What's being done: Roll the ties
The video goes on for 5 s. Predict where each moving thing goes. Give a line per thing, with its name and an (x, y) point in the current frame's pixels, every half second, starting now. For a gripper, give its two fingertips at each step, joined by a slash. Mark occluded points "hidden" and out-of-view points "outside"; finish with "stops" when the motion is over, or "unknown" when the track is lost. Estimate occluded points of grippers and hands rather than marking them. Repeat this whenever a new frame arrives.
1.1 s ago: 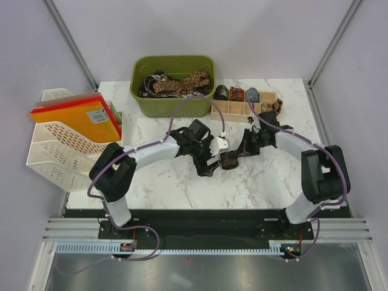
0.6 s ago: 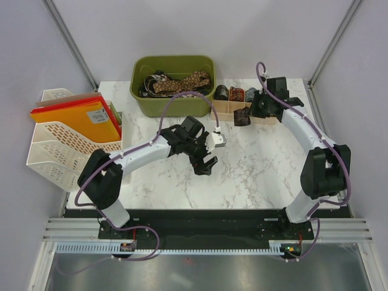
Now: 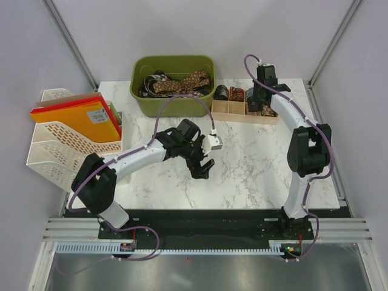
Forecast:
robot's left gripper: (203, 160)/(208, 177) (201, 162)/(206, 179) (198, 165)/(203, 182) (198, 167)/(203, 184) (197, 168)/(202, 185) stops
robot's right gripper: (258, 100)/(258, 100) (256, 103)/(256, 103) (256, 107)/(256, 107) (255, 105)/(255, 105) (253, 104)/(254, 104) (244, 109)/(258, 107) (247, 112)/(261, 111) (248, 111)/(261, 109) (255, 107)/(255, 107) stops

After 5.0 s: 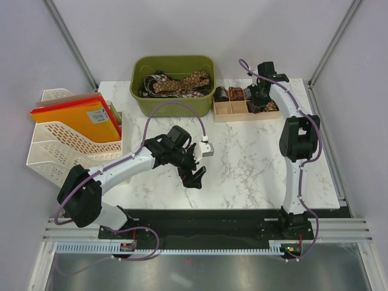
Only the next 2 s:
robot's right gripper: (255, 108)/(255, 108) (250, 110)/(256, 109) (251, 102)/(257, 101) stops

